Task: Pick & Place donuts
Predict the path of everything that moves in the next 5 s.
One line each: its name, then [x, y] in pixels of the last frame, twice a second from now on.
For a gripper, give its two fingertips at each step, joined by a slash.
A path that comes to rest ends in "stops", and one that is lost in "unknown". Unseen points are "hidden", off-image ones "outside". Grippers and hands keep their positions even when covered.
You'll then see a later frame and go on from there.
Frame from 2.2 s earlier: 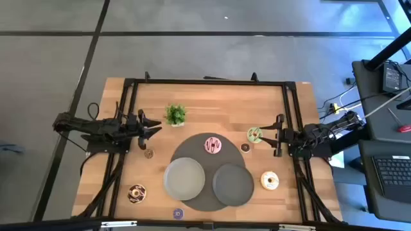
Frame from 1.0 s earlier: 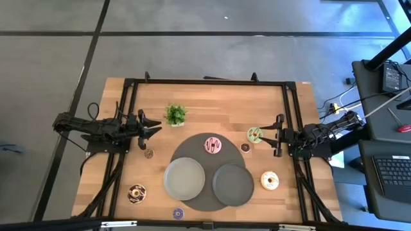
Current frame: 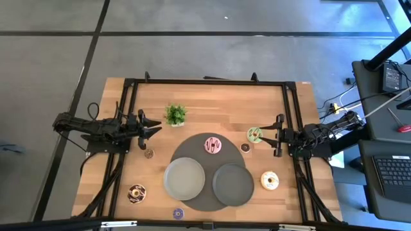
robot's right gripper: [259, 137]/[259, 129] [259, 137]/[259, 129] [259, 137]/[259, 129] [259, 137]/[260, 128] [259, 137]/[259, 129] [259, 129]/[261, 122] [259, 134]/[260, 124] [257, 128]/[263, 122] [256, 133]/[263, 128] stops

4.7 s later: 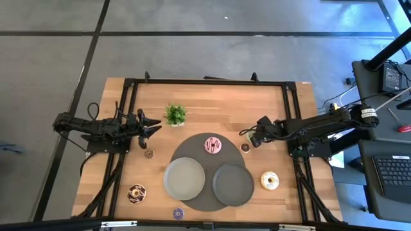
green iced donut: [255, 135] [252, 137] [239, 149] [237, 162] [235, 172] stops
robot's right gripper: [254, 135]/[260, 131] [256, 132]/[258, 130] [238, 152]/[239, 150] [235, 166]/[236, 164] [236, 168]/[236, 166] [236, 171]/[237, 166] [238, 171]/[239, 165] [261, 173]/[263, 168] [270, 178]/[273, 173] [272, 177]/[273, 174] [266, 179]/[266, 179]

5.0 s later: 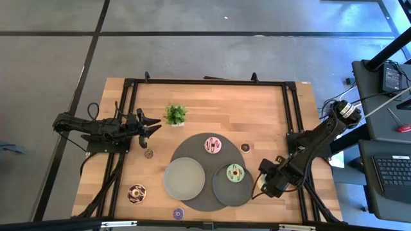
white iced donut: [266, 182] [243, 189] hidden hidden hidden hidden [239, 193] stops
robot's right gripper: [266, 179]/[266, 179] [243, 184]/[243, 184] [242, 185]/[242, 184] [243, 187]/[243, 187] [242, 190]/[242, 185] [246, 188]/[247, 182] [248, 182]/[248, 175] [250, 166]/[250, 159] [246, 150]/[246, 143] [247, 136]/[248, 130] [246, 144]/[246, 138]

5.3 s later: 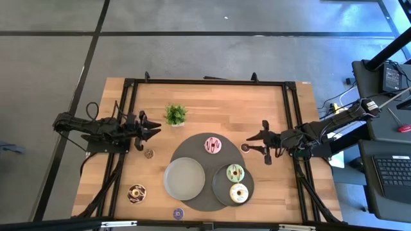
small brown sprinkled donut: [149, 153] [149, 153] hidden hidden hidden hidden hidden hidden hidden [181, 172] [186, 175]
robot's left gripper: [161, 125]/[161, 130] [165, 129]/[165, 134] [167, 147]/[166, 151] [155, 146]/[156, 149] [153, 146]/[155, 150] [148, 146]/[152, 151] [146, 150]/[149, 153] [146, 151]/[148, 153] [155, 153]/[156, 154] [180, 168]/[180, 169] [185, 173]/[185, 173]

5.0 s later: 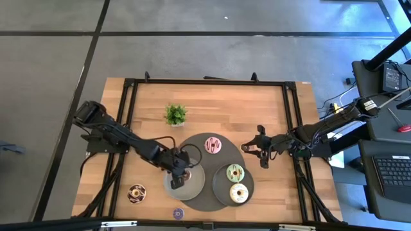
pink iced donut: [213, 145] [213, 145] [213, 145] [213, 145] [213, 145] [213, 145] [213, 145] [213, 145] [213, 146] [215, 154] [220, 179]
robot's left gripper: [185, 173]/[185, 173] [183, 173]/[183, 173] [183, 172]/[183, 173] [183, 172]/[183, 173] [181, 170]/[182, 174] [196, 162]/[196, 166] [196, 152]/[195, 157] stops
robot's right gripper: [244, 152]/[244, 146] [244, 152]/[244, 146] [244, 152]/[244, 146] [244, 152]/[244, 146] [244, 152]/[244, 146] [235, 146]/[235, 140] [219, 144]/[220, 139] [215, 143]/[216, 138] [216, 143]/[217, 141] [217, 150]/[217, 150] [222, 177]/[222, 176]

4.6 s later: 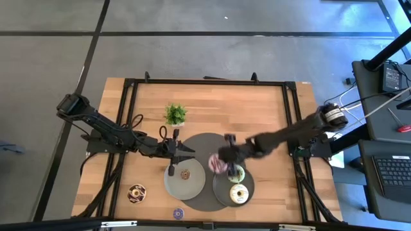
pink iced donut: [218, 164] [221, 183] [222, 185] stops
robot's left gripper: [195, 152]/[195, 157] [195, 152]/[195, 157] [195, 152]/[195, 157] [195, 152]/[195, 157] [195, 154]/[195, 159] [192, 162]/[191, 167] [164, 167]/[164, 171] [141, 191]/[141, 196] [142, 191]/[141, 196] [138, 188]/[139, 195] [138, 184]/[138, 192]
robot's right gripper: [219, 159]/[219, 159] [222, 178]/[222, 178] [223, 181]/[223, 181] [225, 181]/[225, 180] [225, 184]/[225, 178] [239, 181]/[239, 172] [242, 166]/[244, 157] [238, 157]/[240, 148] [233, 158]/[234, 150] [226, 153]/[227, 145] [225, 154]/[226, 145]

